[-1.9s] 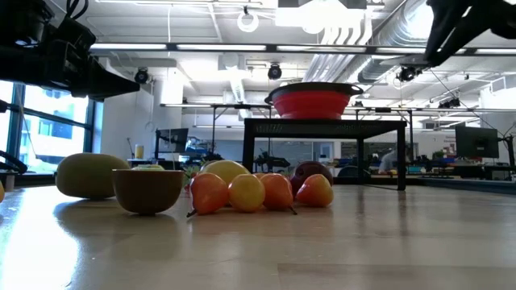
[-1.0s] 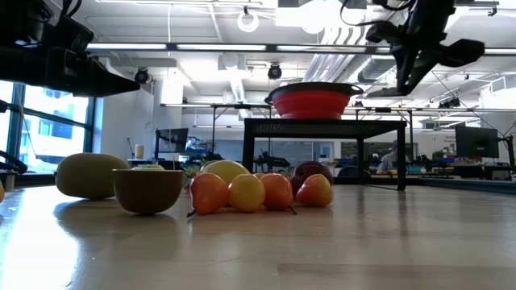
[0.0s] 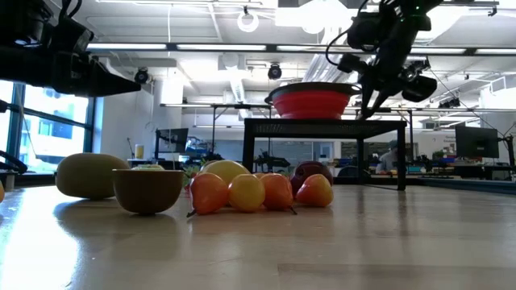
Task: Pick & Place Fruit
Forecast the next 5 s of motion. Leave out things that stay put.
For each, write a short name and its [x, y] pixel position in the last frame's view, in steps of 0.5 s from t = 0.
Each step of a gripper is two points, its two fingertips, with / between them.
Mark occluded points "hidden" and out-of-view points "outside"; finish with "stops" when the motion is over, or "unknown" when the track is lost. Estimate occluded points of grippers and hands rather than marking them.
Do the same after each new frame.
robot's right gripper: [364, 115]/[368, 117] [363, 115]/[371, 118] [367, 106]/[376, 110] [371, 101]/[372, 101] [369, 87]/[369, 87] [362, 87]/[362, 87] [369, 97]/[369, 97] [371, 105]/[371, 105] [364, 108]/[364, 108] stops

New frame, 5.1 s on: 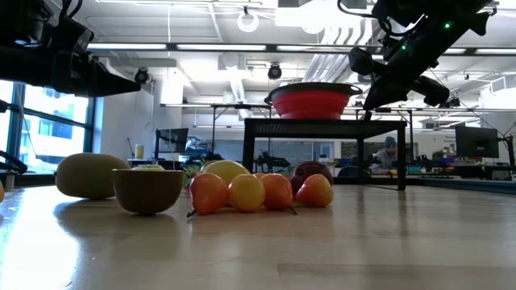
robot's right gripper: [366, 111]/[366, 111] [368, 108]/[368, 109] [373, 104]/[373, 104] [375, 114]/[375, 114] [376, 112]/[376, 112] [369, 108]/[369, 108] [372, 109]/[372, 109] [371, 117]/[371, 117] [360, 78]/[360, 78] [346, 36]/[346, 36] [348, 33]/[348, 33]

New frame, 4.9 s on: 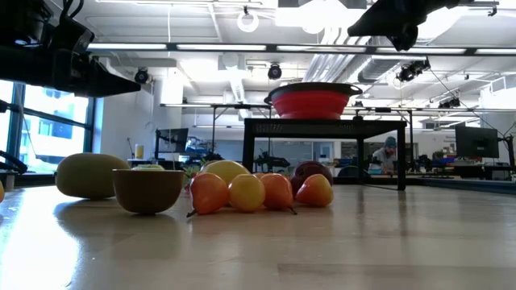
robot's left gripper: [141, 89]/[141, 89] [141, 89]/[141, 89] [141, 89]/[141, 89] [142, 86]/[142, 86] [142, 86]/[142, 86] [142, 86]/[142, 86] [141, 94]/[141, 94] [146, 104]/[146, 104] [160, 88]/[160, 88] [170, 91]/[170, 91] [162, 105]/[162, 105]
robot's right gripper: [348, 33]/[348, 33] [348, 34]/[348, 34] [348, 37]/[348, 37] [365, 28]/[365, 28] [374, 17]/[374, 17] [383, 20]/[383, 20] [378, 30]/[378, 30] [378, 29]/[378, 29] [377, 32]/[377, 32] [375, 38]/[375, 38] [374, 40]/[374, 40]

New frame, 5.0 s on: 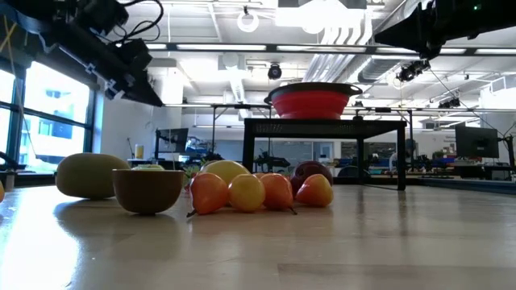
robot's left gripper: [162, 105]/[162, 105] [154, 116]/[154, 116] [163, 117]/[163, 117] [163, 114]/[163, 114] [152, 127]/[159, 121] [154, 129]/[165, 120] [149, 136]/[164, 129] [147, 159]/[162, 154] [152, 167]/[167, 162] stops

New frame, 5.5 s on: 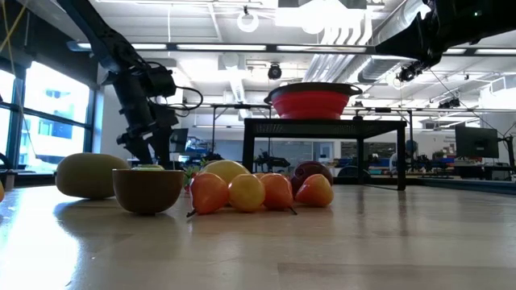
robot's left gripper: [151, 168]/[166, 165] [144, 174]/[159, 173] [147, 173]/[162, 171] [146, 181]/[162, 180] [151, 183]/[166, 181] [150, 184]/[164, 182] [150, 184]/[161, 183] [150, 184]/[161, 183] [150, 183]/[160, 183] [150, 183]/[160, 183] [167, 161]/[176, 158]

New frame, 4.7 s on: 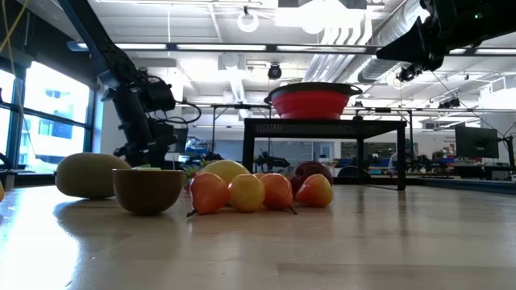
yellow fruit piece: hidden [177, 133] [206, 76] [231, 35] [256, 47] [286, 56] [301, 75] hidden hidden hidden hidden
robot's left gripper: [152, 181]/[162, 180] [183, 138]/[191, 133] [214, 81]/[220, 74] [241, 40]/[245, 31] [265, 51]/[270, 43] [295, 61]/[300, 54] [307, 85]/[315, 80] [303, 93]/[311, 87] [303, 93]/[311, 88] stops
robot's right gripper: [377, 55]/[377, 55] [377, 55]/[377, 55] [377, 55]/[377, 55] [377, 55]/[377, 55] [377, 56]/[377, 56] [377, 56]/[377, 56] [377, 54]/[377, 54] [379, 60]/[379, 60] [379, 62]/[379, 62] [380, 64]/[380, 64] [382, 71]/[382, 71]

